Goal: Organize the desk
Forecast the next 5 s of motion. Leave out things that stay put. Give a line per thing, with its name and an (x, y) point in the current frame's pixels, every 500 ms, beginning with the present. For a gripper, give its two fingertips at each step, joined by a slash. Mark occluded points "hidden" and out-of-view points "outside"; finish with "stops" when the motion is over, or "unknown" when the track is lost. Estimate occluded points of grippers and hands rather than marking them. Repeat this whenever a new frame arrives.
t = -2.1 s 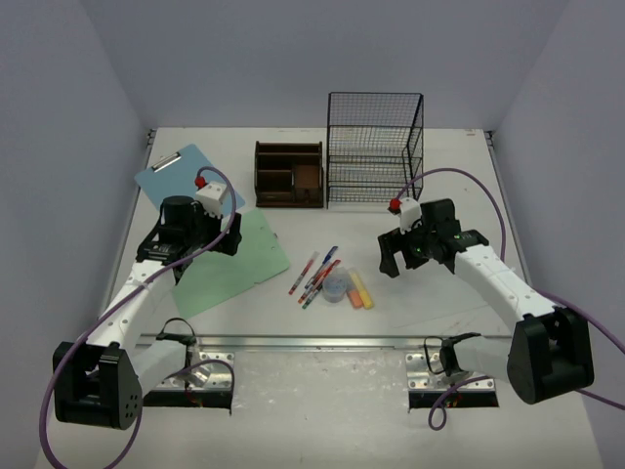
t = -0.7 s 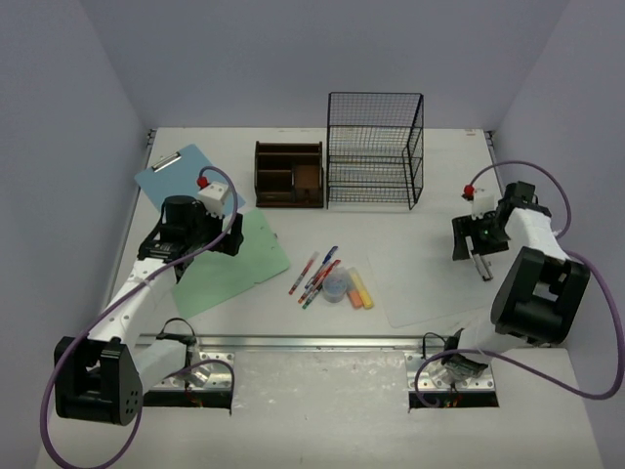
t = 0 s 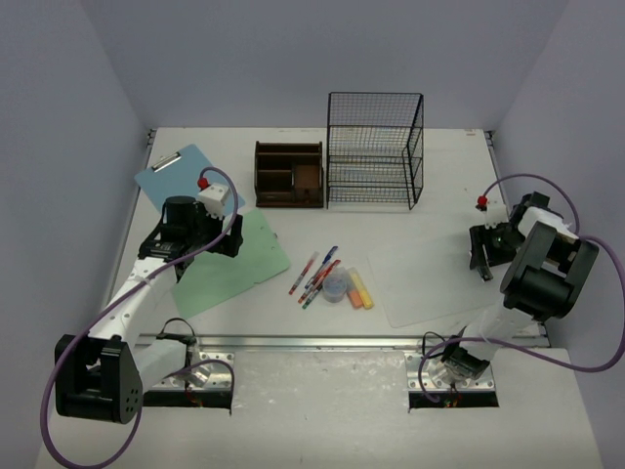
white clipboard: (432, 278) (433, 277) (435, 277) (433, 276) (449, 247) (454, 194) (453, 123) (409, 79) (390, 57) (386, 70) (379, 109)
robot's right gripper: (471, 267)/(488, 265) (473, 266)/(489, 263) (481, 262)/(486, 261) (477, 263)/(482, 262) (500, 225)/(506, 223) (524, 172)/(532, 168) (512, 81)/(520, 73) (440, 33)/(444, 25) (410, 10)/(414, 2) (396, 24)/(398, 17) (386, 64)/(387, 57)

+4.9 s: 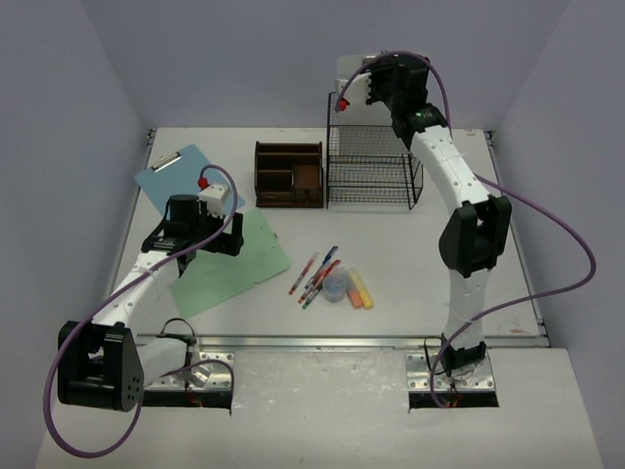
robot's left gripper: (214, 235)/(244, 242) (214, 234)/(244, 242) (213, 234)/(243, 242) (205, 207)/(236, 221) (164, 158)/(194, 165) (187, 210)/(213, 217) (196, 224)/(221, 235) (197, 222)/(222, 233) (197, 221)/(222, 232) (195, 217)/(221, 230) (194, 203)/(223, 229)
robot's right gripper: (386, 62)/(386, 55) (389, 77)/(391, 59) (384, 90)/(390, 57) (404, 74)/(424, 35) (389, 165)/(408, 139) (319, 231)/(328, 227) (288, 244)/(296, 246) (282, 254)/(289, 256) (276, 256)/(281, 258) (281, 266)/(281, 266) (279, 251)/(279, 251)

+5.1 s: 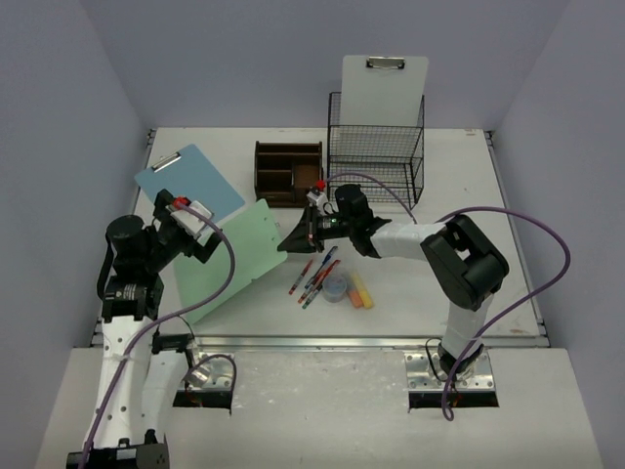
green clipboard: (228, 260) (223, 246) (222, 243) (222, 243) (223, 243) (225, 245) (231, 247) (246, 240) (256, 247) (260, 248) (265, 228)
robot's left gripper: (194, 203)/(224, 230) (231, 221)/(250, 252) (242, 231)/(258, 260) (249, 232)/(261, 258) (246, 233)/(253, 246) (251, 241)/(253, 245) (236, 225)/(236, 225) (248, 227)/(248, 227) (262, 228)/(262, 228) (263, 233)/(263, 233) (254, 220)/(256, 224)
robot's right gripper: (279, 250)/(279, 250) (273, 235)/(273, 235) (273, 233)/(273, 233) (272, 231)/(272, 231) (273, 233)/(273, 233) (272, 233)/(272, 233) (264, 215)/(270, 231) (317, 149)/(320, 141) (310, 216)/(304, 187) (304, 225)/(298, 201) (298, 214)/(298, 213)

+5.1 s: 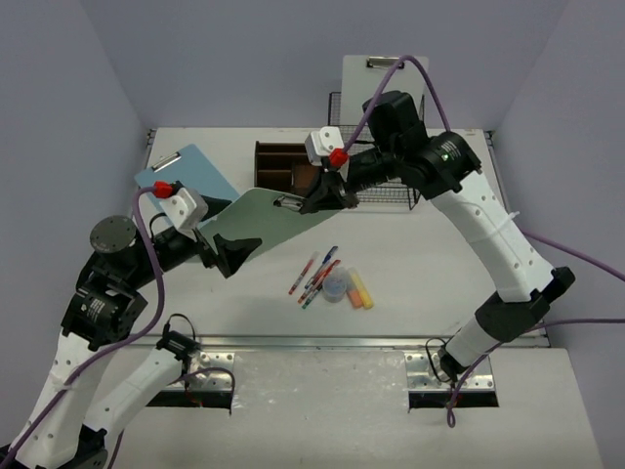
green clipboard: (266, 225) (303, 194) (350, 162) (383, 139) (390, 133) (389, 128) (388, 124) (385, 113) (382, 119) (382, 130) (382, 130)
robot's left gripper: (240, 204)/(265, 236) (203, 173)/(241, 203) (202, 178)/(240, 204) (205, 183)/(243, 209) (208, 185)/(245, 212) (213, 189)/(248, 216) (217, 193)/(251, 219) (221, 198)/(255, 223) (224, 201)/(257, 225) (224, 202)/(258, 224) (199, 172)/(235, 181)
robot's right gripper: (299, 207)/(299, 207) (344, 188)/(344, 187) (391, 159)/(391, 159) (391, 143)/(391, 143) (398, 137)/(398, 136) (390, 140)/(390, 140) (392, 144)/(392, 138) (387, 125)/(392, 104) (381, 81)/(392, 54) (375, 91)/(388, 61) (381, 87)/(406, 48)

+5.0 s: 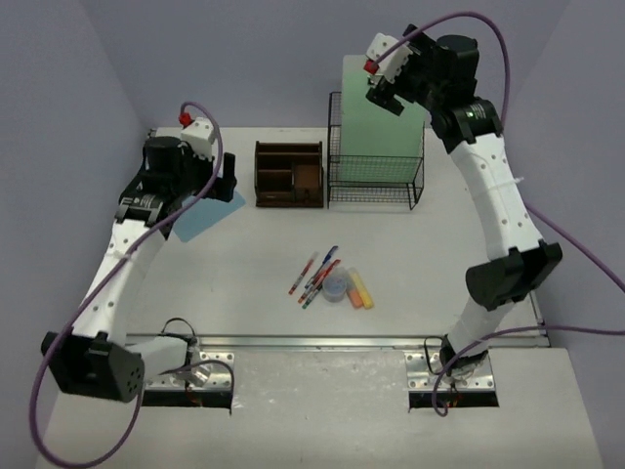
blue clipboard: (189, 191) (189, 191) (189, 191) (190, 192) (190, 192) (192, 191) (192, 189) (187, 194) (176, 188) (166, 180) (167, 198)
robot's left gripper: (199, 171)/(234, 181) (157, 152)/(183, 151) (154, 145)/(179, 143) (153, 155)/(178, 150) (159, 161)/(176, 161) (159, 164)/(167, 165) (151, 173)/(158, 174) (142, 184)/(147, 185) (128, 181)/(134, 182) (105, 136)/(112, 139) (112, 107)/(112, 107)
robot's right gripper: (381, 87)/(406, 48) (362, 172)/(382, 144) (359, 191)/(378, 166) (357, 197)/(377, 173) (357, 198)/(377, 174) (357, 198)/(377, 174) (357, 198)/(377, 174) (356, 198)/(375, 174) (354, 197)/(372, 173) (353, 188)/(372, 162) (347, 157)/(366, 129)

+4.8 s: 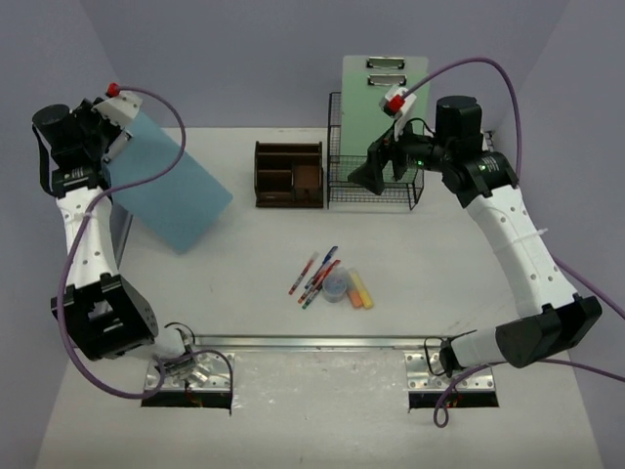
blue clipboard: (163, 182) (172, 217) (176, 232) (176, 232) (176, 232) (176, 232) (181, 232) (181, 196) (184, 164) (171, 166) (168, 172)
robot's left gripper: (102, 114)/(102, 114) (124, 111)/(135, 122) (115, 155)/(140, 169) (137, 176)/(156, 188) (139, 186)/(156, 197) (147, 194)/(158, 202) (154, 196)/(157, 198) (152, 148)/(156, 152) (153, 110)/(157, 116) (168, 127)/(171, 134) (180, 142)/(181, 148)
robot's right gripper: (349, 176)/(368, 149) (346, 147)/(365, 117) (344, 176)/(359, 150) (343, 186)/(357, 162) (341, 189)/(356, 166) (341, 189)/(356, 167) (342, 190)/(356, 167) (343, 182)/(359, 158) (339, 141)/(361, 113) (277, 120)/(294, 78) (220, 154)/(233, 112)

